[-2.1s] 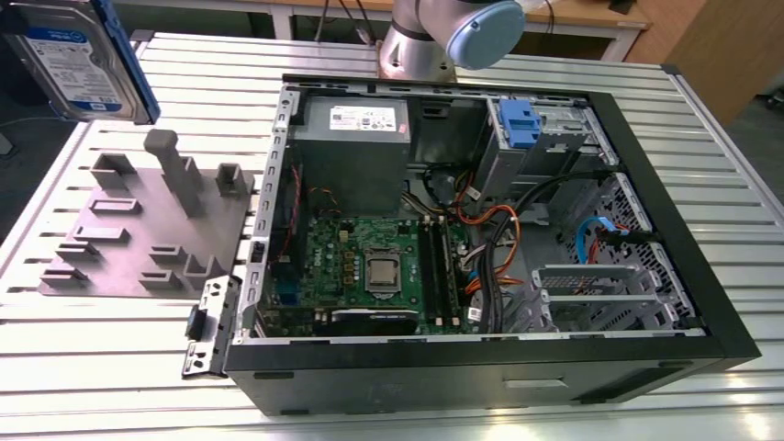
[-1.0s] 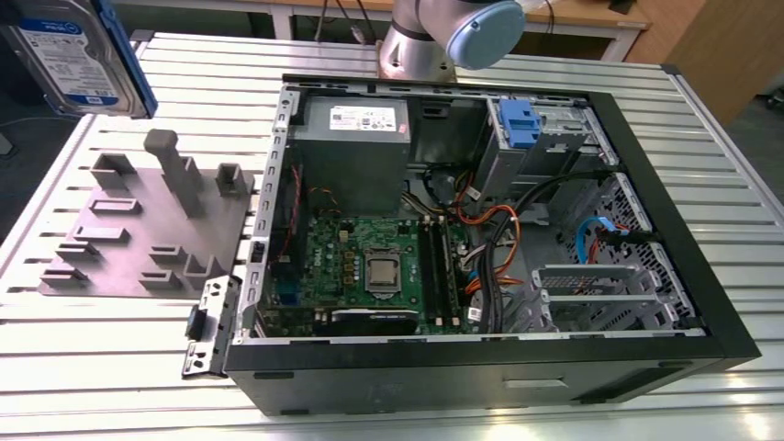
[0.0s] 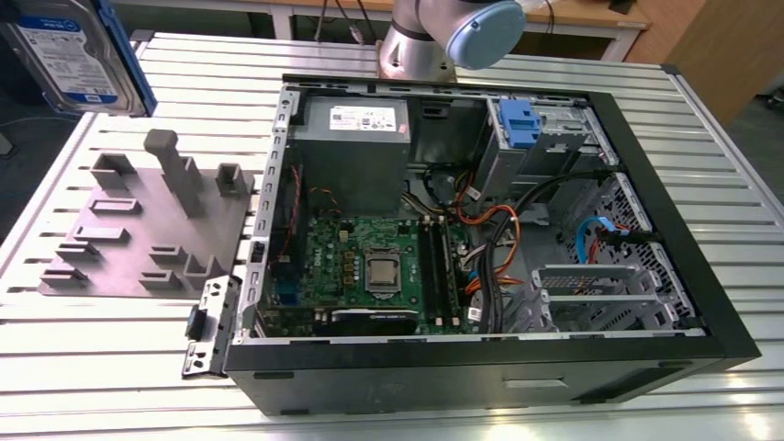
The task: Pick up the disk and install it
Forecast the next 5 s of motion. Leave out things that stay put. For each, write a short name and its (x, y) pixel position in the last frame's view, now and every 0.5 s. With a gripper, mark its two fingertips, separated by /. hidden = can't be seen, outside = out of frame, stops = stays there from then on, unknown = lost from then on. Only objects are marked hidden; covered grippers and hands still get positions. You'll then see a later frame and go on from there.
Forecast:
hard disk in blue caddy: (75, 51) (74, 51) (74, 50) (72, 46) (70, 43) (68, 40) (66, 36) (64, 32) (63, 29) (61, 25) (60, 22)
gripper: (30, 8)/(15, 22) (29, 6)/(14, 20) (27, 3)/(12, 17) outside/(9, 13) outside/(4, 7) outside/(1, 1) outside outside outside outside outside

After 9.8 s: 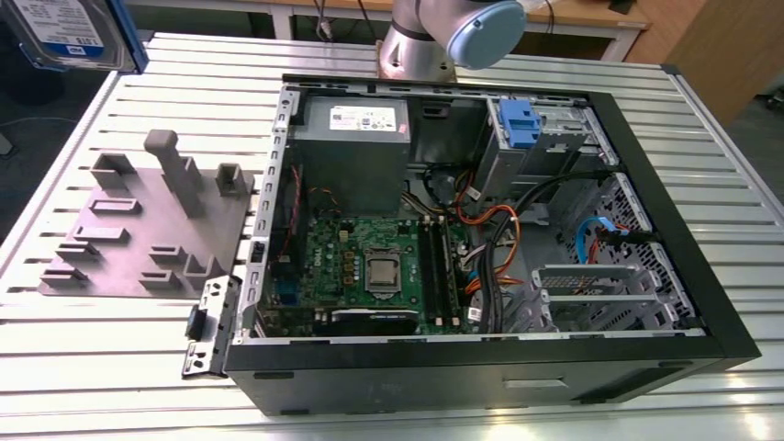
hard disk in blue caddy: (66, 11) (68, 11) (69, 11) (71, 11) (73, 11) (74, 11) (75, 11) (76, 11) (79, 11) (82, 11) (85, 11)

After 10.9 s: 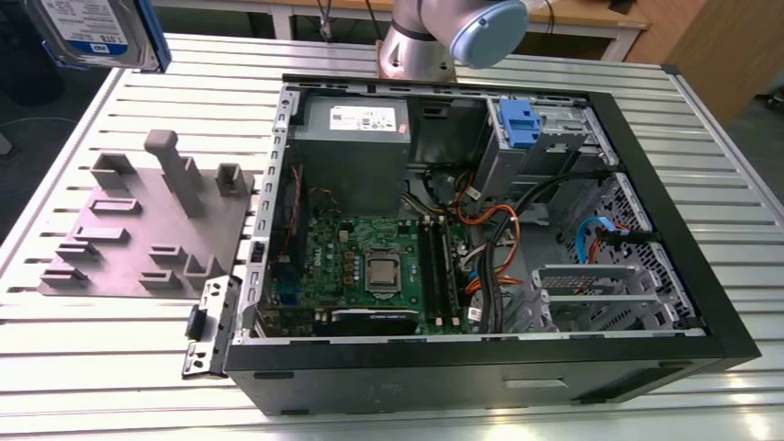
hard disk in blue caddy: (92, 9) (92, 10) (95, 10) (96, 10) (98, 10) (100, 10) (103, 10) (107, 10) stops

